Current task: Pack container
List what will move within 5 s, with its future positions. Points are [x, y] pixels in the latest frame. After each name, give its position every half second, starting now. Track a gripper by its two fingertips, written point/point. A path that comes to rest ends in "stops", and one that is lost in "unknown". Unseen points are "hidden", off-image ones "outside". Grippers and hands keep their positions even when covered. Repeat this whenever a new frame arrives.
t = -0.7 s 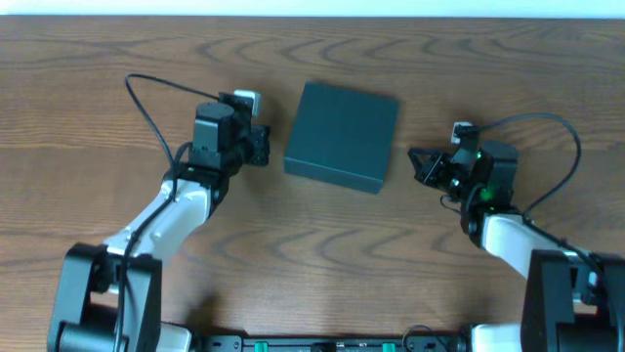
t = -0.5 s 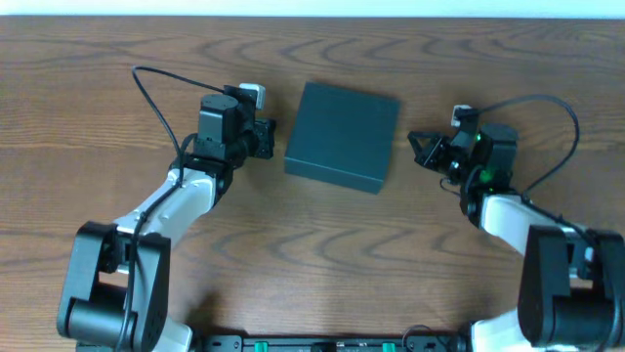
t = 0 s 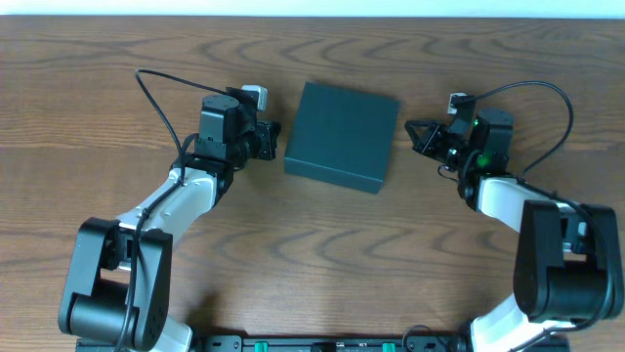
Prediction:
left gripper: [276, 124]/[279, 127] [279, 130]/[282, 133] [281, 133]/[284, 136] [276, 128]/[279, 131] [267, 127]/[271, 130] [271, 140]/[274, 143] [281, 152]/[283, 155] [288, 157]/[290, 161] [285, 152]/[287, 156] [279, 145]/[282, 149] [273, 142]/[277, 146]
right gripper: [405, 125]/[407, 122] [395, 131]/[396, 127] [388, 136]/[389, 132] [385, 139]/[387, 135] [383, 141]/[385, 137] [384, 141]/[385, 137] [387, 140]/[388, 135] [391, 135]/[392, 129] [388, 135]/[389, 129] [385, 136]/[386, 131] [421, 134]/[423, 129]

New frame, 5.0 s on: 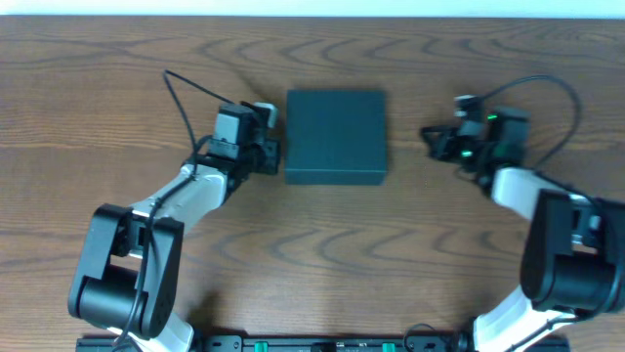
left gripper: [273, 142]/[277, 146] [214, 121]/[220, 123] [151, 202]/[193, 197] [110, 279]/[184, 268] [161, 235]/[218, 237] [159, 234]/[230, 238] [143, 239]/[208, 236] [131, 233]/[203, 216] stops
right gripper: [421, 134]/[423, 129] [478, 113]/[481, 108] [482, 195]/[518, 200] [471, 273]/[538, 286] [452, 233]/[513, 236] [451, 233]/[512, 235] [448, 227]/[505, 231] [401, 237]/[452, 210] [405, 229]/[458, 204] [409, 221]/[464, 198] [409, 221]/[464, 198]

